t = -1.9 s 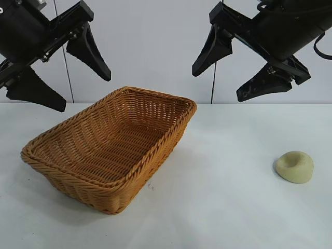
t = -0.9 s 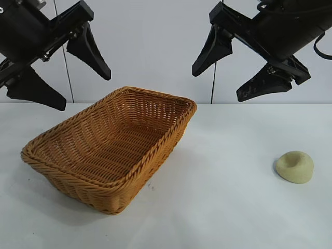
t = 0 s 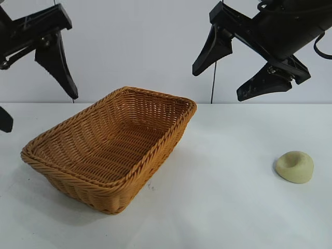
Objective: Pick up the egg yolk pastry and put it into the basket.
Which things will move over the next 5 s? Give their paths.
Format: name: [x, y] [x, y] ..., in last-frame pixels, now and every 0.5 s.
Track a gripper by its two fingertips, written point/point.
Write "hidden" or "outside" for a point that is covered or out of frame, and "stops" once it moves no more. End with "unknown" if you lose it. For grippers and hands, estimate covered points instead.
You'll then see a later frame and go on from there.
brown wicker basket: [110, 148] [110, 148] [110, 148] [110, 148] [110, 148] [110, 148] [114, 149] [136, 142] [142, 137] [149, 140] [150, 152]
left gripper: [10, 130]/[76, 98] [12, 156]/[70, 117] [16, 178]/[68, 133] [30, 204]/[77, 161] [37, 209]/[80, 168] [46, 208]/[79, 176] [61, 194]/[66, 179] [68, 164]/[75, 152] [62, 146]/[73, 142] [61, 139]/[76, 141] [65, 147]/[81, 150]

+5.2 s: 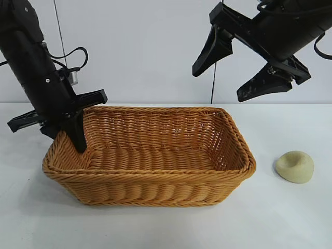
left gripper: [66, 148]/[82, 152] [65, 149]/[83, 151] [53, 153]/[103, 144] [37, 105]/[86, 98] [0, 96]/[39, 91] outside outside outside outside outside outside
right gripper: [194, 75]/[239, 100] [194, 75]/[239, 100] [194, 75]/[239, 100] [194, 75]/[239, 100] [194, 75]/[239, 100] [194, 75]/[239, 100] [194, 75]/[239, 100] [194, 75]/[239, 100] [195, 75]/[239, 100] [215, 79]/[263, 97] [264, 101]/[316, 105]

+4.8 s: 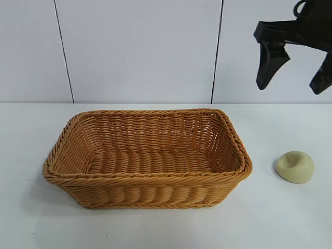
pale yellow egg yolk pastry: [295, 167] [295, 167] [295, 167] [297, 165] [300, 114] [256, 92] [175, 99] [146, 146] [144, 155] [144, 160] [144, 160]
right gripper: [260, 88]/[314, 93] [271, 127]/[320, 132] [274, 159]/[315, 162] [284, 167]/[308, 164] [289, 117]/[308, 111] [244, 97]/[264, 89] [163, 103]/[181, 95] [136, 149]/[152, 140] [139, 140]/[172, 134] [156, 122]/[203, 117] [217, 100]/[262, 96]

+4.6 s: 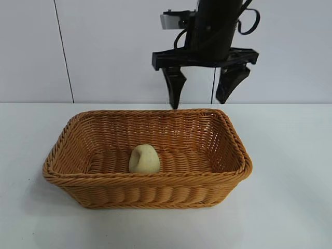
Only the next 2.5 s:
right gripper: [175, 108]/[220, 103] [234, 97]/[279, 93] [291, 88]/[331, 85] [327, 98]/[331, 97] outside outside

